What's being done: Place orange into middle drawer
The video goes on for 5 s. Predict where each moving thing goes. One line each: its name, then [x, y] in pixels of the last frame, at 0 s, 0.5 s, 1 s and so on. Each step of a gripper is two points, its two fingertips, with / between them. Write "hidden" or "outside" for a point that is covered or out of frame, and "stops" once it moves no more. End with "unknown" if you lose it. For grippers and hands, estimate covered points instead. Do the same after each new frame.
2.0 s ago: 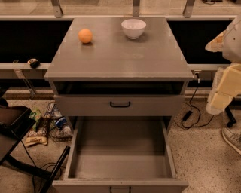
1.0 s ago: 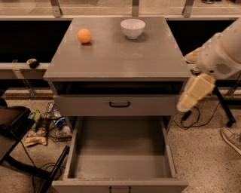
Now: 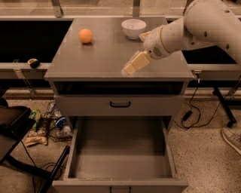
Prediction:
robot gripper: [125, 73]/[140, 36] [121, 69]/[138, 32] [111, 53]/[129, 20] [100, 39]/[120, 11] [89, 34]/[113, 12] [82, 35]/[107, 16] [76, 38]/[99, 21] [77, 39]/[94, 26] [79, 40]/[89, 31] stops

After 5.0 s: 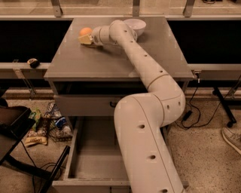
orange: [86, 34] [96, 19] hidden hidden hidden [135, 59] [140, 110] [137, 122] [135, 128] [127, 137] [109, 146]
robot gripper: [79, 40]/[89, 31] [88, 26]/[98, 16] outside outside outside [121, 65]/[133, 53] [128, 115]/[137, 105] [126, 127]/[135, 118] [124, 132]/[133, 124] [117, 142]/[125, 133] [101, 152]/[107, 143]

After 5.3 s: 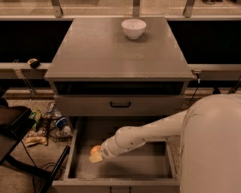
orange: [97, 152] [93, 155] [88, 158] [88, 158] [88, 158] [87, 163] [84, 161] [84, 152] [92, 142] [100, 132] [110, 126]
robot gripper: [90, 159]/[96, 149] [86, 162]/[91, 152] [82, 164]/[87, 155] [81, 164]/[87, 154] [81, 165]/[87, 154] [78, 167]/[91, 151] [75, 169]/[95, 147] [76, 169]/[95, 147] [75, 174]/[95, 151] [74, 183]/[96, 157] [74, 175]/[98, 142]

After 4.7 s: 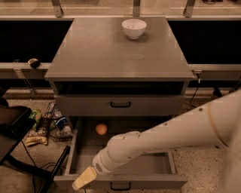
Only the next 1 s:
orange: [101, 129] [110, 126] hidden
robot gripper: [74, 187]/[96, 158] [76, 165]/[101, 132] [82, 138]/[111, 105]

